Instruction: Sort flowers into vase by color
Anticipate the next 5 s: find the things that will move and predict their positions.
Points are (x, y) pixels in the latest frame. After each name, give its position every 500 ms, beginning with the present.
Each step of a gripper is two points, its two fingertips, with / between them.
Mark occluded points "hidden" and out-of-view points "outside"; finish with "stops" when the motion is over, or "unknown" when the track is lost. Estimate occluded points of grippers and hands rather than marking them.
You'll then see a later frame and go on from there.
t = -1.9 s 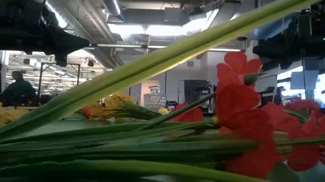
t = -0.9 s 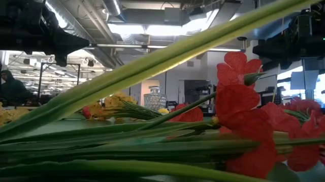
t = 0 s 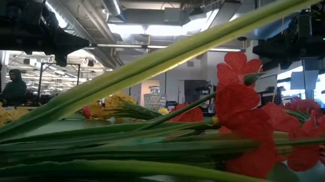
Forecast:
robot's right gripper: (253, 52)/(253, 53) (253, 52)/(253, 53) (253, 52)/(253, 53) (253, 52)/(253, 53) (253, 52)/(253, 53) (253, 52)/(253, 54) (253, 52)/(253, 54) (253, 52)/(253, 53) (253, 47)/(253, 49) (261, 44)/(261, 47) (304, 76)/(306, 79)

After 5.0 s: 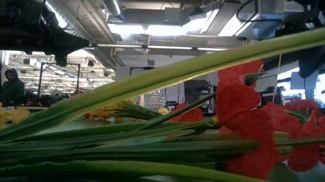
red flower bunch with green leaves: (305, 113) (305, 113) (305, 113) (301, 105) (277, 66) (287, 15) hidden hidden hidden hidden hidden
robot's right gripper: (304, 76)/(306, 79) (299, 94)/(319, 99) (293, 119)/(324, 126) (301, 127)/(311, 129) (266, 75)/(267, 75) (273, 2)/(273, 2) outside outside outside outside outside

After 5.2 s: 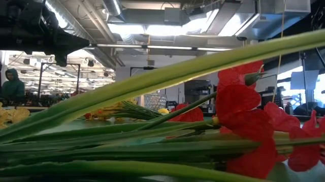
robot's right gripper: outside outside outside outside (270, 22)/(273, 34) (259, 56)/(267, 60) (224, 77)/(233, 83) (218, 103)/(230, 108) (217, 116)/(230, 119) (232, 117)/(240, 116) (239, 117)/(245, 116)

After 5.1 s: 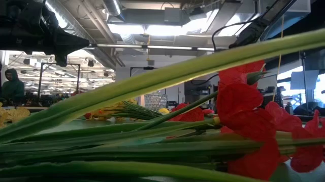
robot's right gripper: (238, 117)/(243, 116) (239, 120)/(241, 119) (240, 106)/(240, 106) (253, 30)/(253, 30) outside outside outside outside outside outside outside

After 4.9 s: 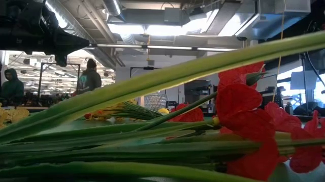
robot's left gripper: (88, 43)/(88, 42) (88, 43)/(88, 42) (88, 43)/(88, 42) (88, 43)/(88, 42) (88, 43)/(88, 42) (88, 43)/(88, 42) (88, 43)/(88, 42) (88, 43)/(88, 42) (88, 43)/(88, 42) (88, 42)/(88, 42) (85, 20)/(85, 19)
robot's right gripper: outside outside outside outside outside outside outside outside outside/(255, 2) (249, 11)/(248, 16) (247, 11)/(247, 19)

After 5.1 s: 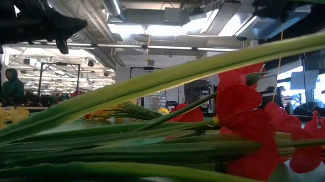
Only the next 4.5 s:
yellow flower on thin stem: (81, 118) (81, 118) (81, 118) (81, 118) (81, 118) (81, 118) (81, 118) (95, 104) (134, 61) (160, 35)
robot's left gripper: (87, 23)/(87, 23) (95, 62)/(95, 62) (98, 84)/(98, 84) (85, 96)/(86, 96) (71, 103)/(77, 103) (72, 106)/(80, 107) (70, 116)/(76, 117) (86, 108)/(86, 108) (144, 58)/(144, 58) (165, 35)/(165, 35)
robot's right gripper: (254, 4)/(254, 13) (262, 6)/(261, 17) (261, 5)/(260, 16) (261, 2)/(260, 13) (262, 1)/(260, 13) (262, 5)/(259, 16) (262, 7)/(259, 18) (262, 6)/(259, 18) (262, 9)/(259, 21) (259, 15)/(257, 26)

